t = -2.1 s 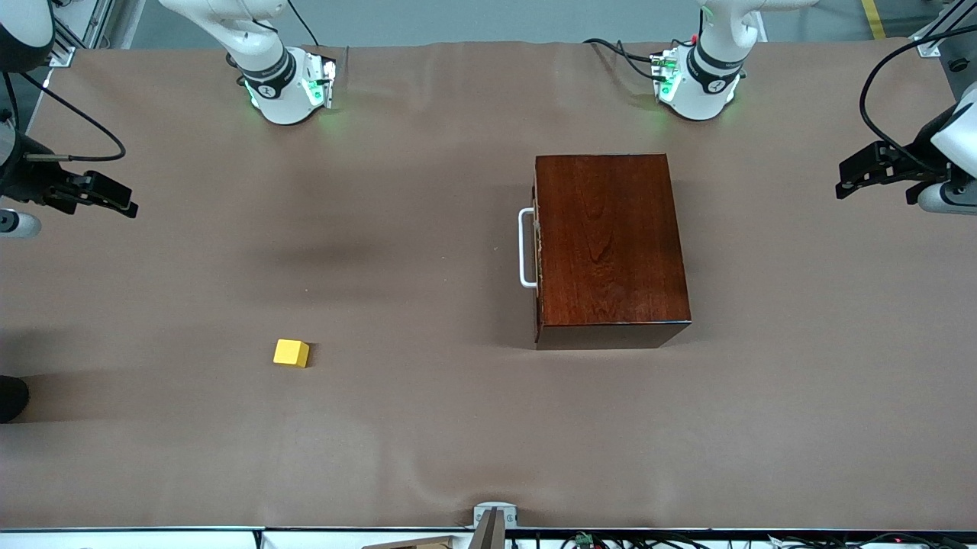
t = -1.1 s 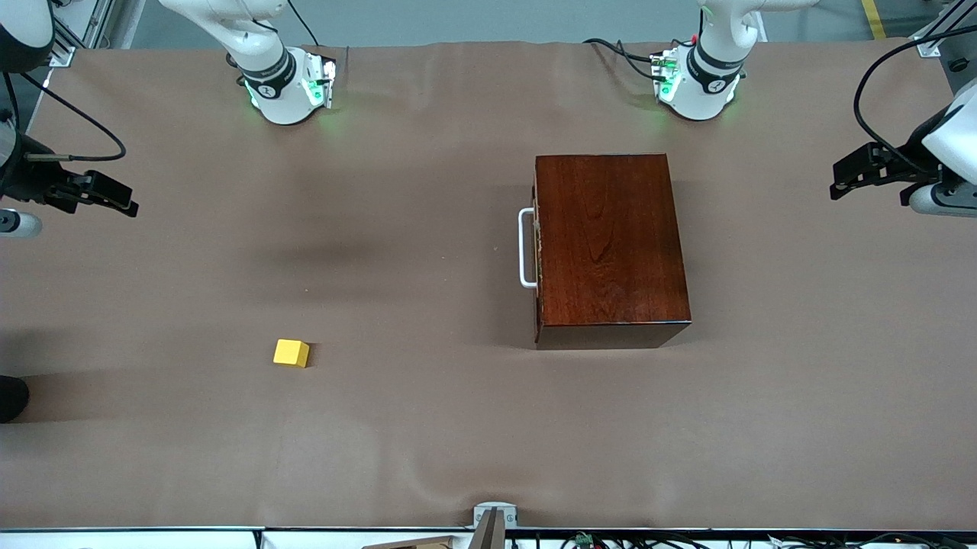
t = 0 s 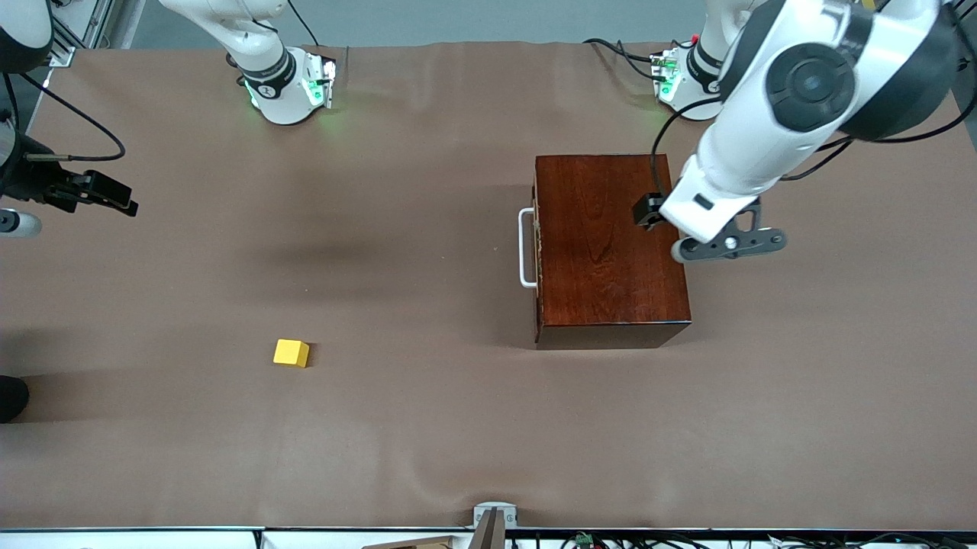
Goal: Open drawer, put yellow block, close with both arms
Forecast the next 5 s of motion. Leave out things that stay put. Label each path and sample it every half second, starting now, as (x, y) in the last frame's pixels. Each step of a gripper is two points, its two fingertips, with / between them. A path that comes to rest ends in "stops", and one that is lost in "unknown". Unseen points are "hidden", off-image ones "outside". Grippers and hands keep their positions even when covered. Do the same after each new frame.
robot's left gripper: (649, 225)/(706, 218) (624, 237)/(679, 228) (588, 263)/(640, 248) (534, 273)/(582, 255) (498, 274)/(545, 258) (485, 267)/(531, 253) (475, 260)/(521, 247) (469, 255)/(514, 246) (473, 252)/(518, 247) (477, 242)/(519, 239) (486, 239)/(528, 235)

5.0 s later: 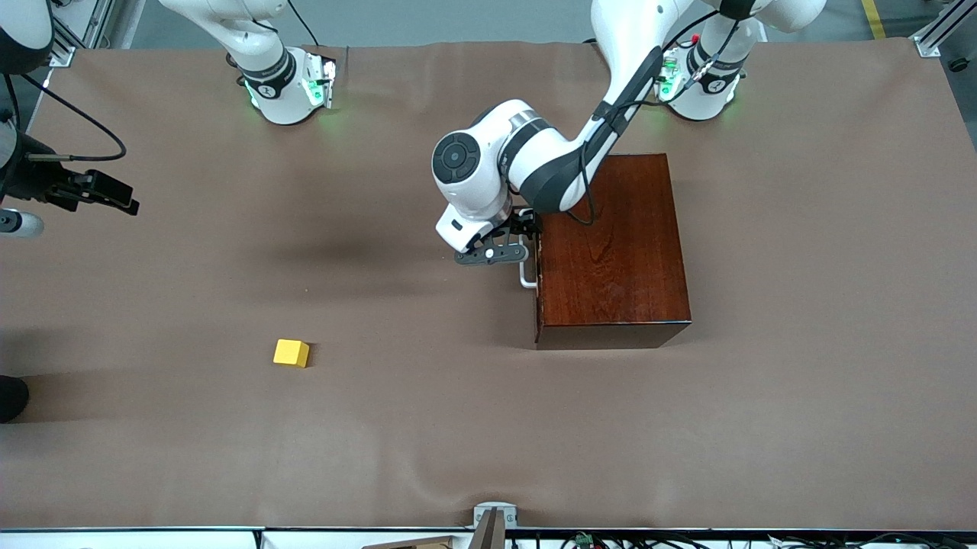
wooden drawer with white handle: (597, 250) (597, 250) (588, 250) (580, 250) (565, 250) (545, 250) (531, 250) stops
robot's left gripper: (486, 239)/(528, 235) (480, 248)/(522, 242) (473, 255)/(514, 247) (460, 257)/(502, 250) (449, 257)/(491, 250) (427, 252)/(469, 249) (412, 251)/(455, 250) (402, 252)/(446, 251) (404, 268)/(452, 264) (509, 300)/(561, 287) (646, 308)/(703, 300)
robot's right gripper: (79, 206)/(135, 209) (79, 206)/(135, 209) (79, 206)/(135, 209) (79, 206)/(135, 209) (79, 206)/(135, 209) (79, 206)/(135, 209) (79, 205)/(135, 209) (78, 205)/(134, 209) (84, 212)/(140, 214) (199, 238)/(255, 239) (243, 315)/(289, 320)

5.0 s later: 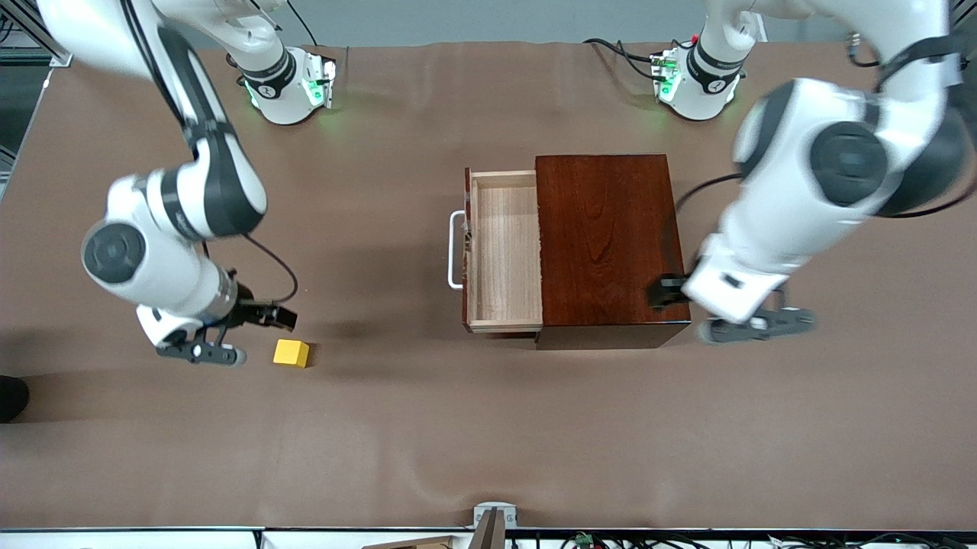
yellow block: (292, 354) (292, 354) (292, 354) (294, 355) (265, 299) (343, 253) (476, 233) (495, 269) (504, 280) stops
robot's left gripper: (652, 308)/(709, 301) (784, 281)/(847, 282) (804, 236)/(869, 240) (809, 201)/(874, 207) (806, 198)/(870, 200) (802, 198)/(866, 199) (806, 199)/(870, 200) (802, 210)/(865, 210) (798, 213)/(860, 214) (795, 215)/(857, 216) (790, 218)/(851, 215)
robot's right gripper: (243, 317)/(289, 323) (265, 340)/(306, 346) (279, 350)/(317, 356) (286, 353)/(309, 356) (232, 292)/(262, 294) (334, 243)/(366, 244) (459, 244)/(489, 245) (484, 272)/(511, 273) (489, 278)/(515, 280) (481, 279)/(526, 282) (417, 258)/(467, 267)

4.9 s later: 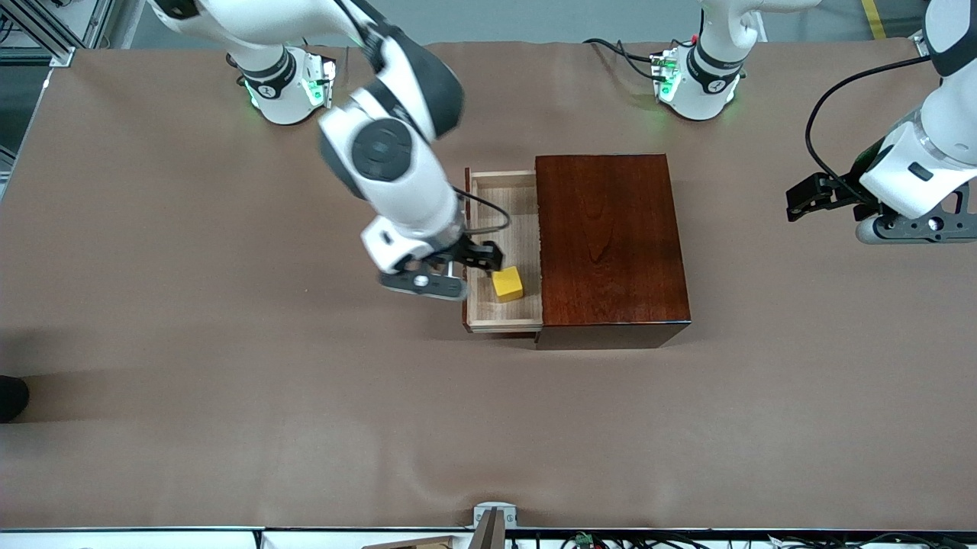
wooden drawer with white handle: (527, 250) (527, 250) (527, 250) (527, 250) (527, 250) (527, 250) (527, 250) (533, 250) (551, 250) (569, 250) (582, 250)
robot's left gripper: (792, 216)/(853, 216) (771, 220)/(830, 210) (673, 209)/(724, 185) (555, 221)/(596, 189) (489, 248)/(516, 208) (452, 250)/(464, 206) (450, 255)/(451, 213) (454, 259)/(456, 219) (467, 259)/(467, 218) (488, 260)/(484, 220) (527, 261)/(518, 220)
robot's right gripper: (442, 264)/(491, 271) (290, 240)/(345, 246) (97, 225)/(155, 227) (64, 221)/(121, 227) (61, 221)/(118, 228) stops

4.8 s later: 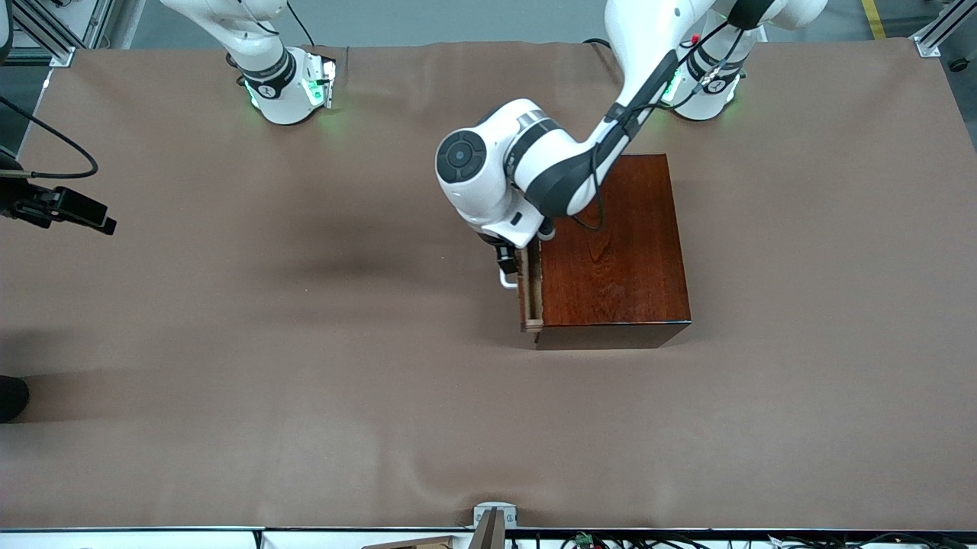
robot's left gripper: (513, 263)/(505, 222) (529, 257)/(520, 216) (532, 245)/(523, 204) (534, 244)/(525, 202) (590, 277)/(580, 229) (670, 322)/(663, 270) (766, 329)/(768, 273) (828, 276)/(852, 225) (833, 204)/(879, 173) (823, 176)/(885, 169) (815, 171)/(880, 173)

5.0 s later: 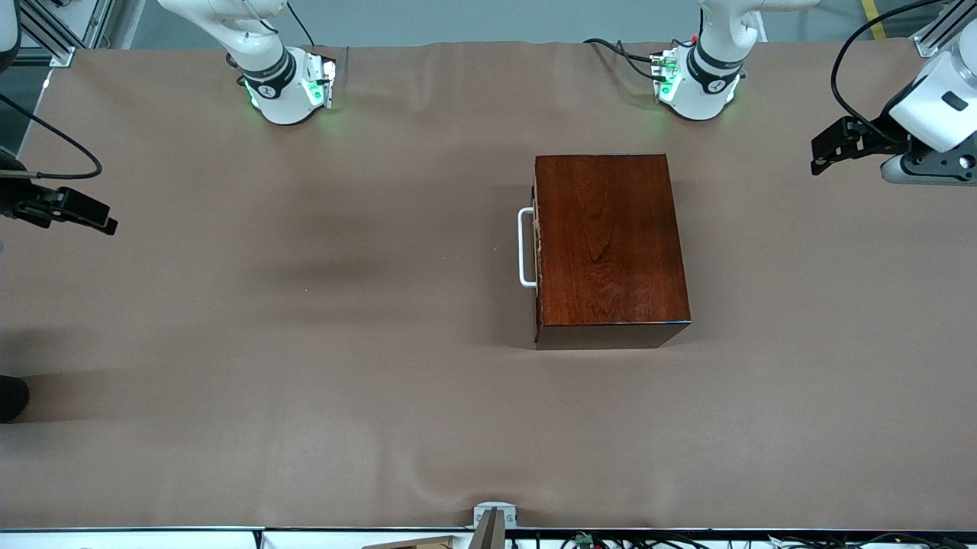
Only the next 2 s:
robot's left gripper: (815, 171)/(880, 173) (819, 173)/(883, 172) (812, 187)/(875, 187) (818, 196)/(884, 199) (818, 198)/(883, 201)

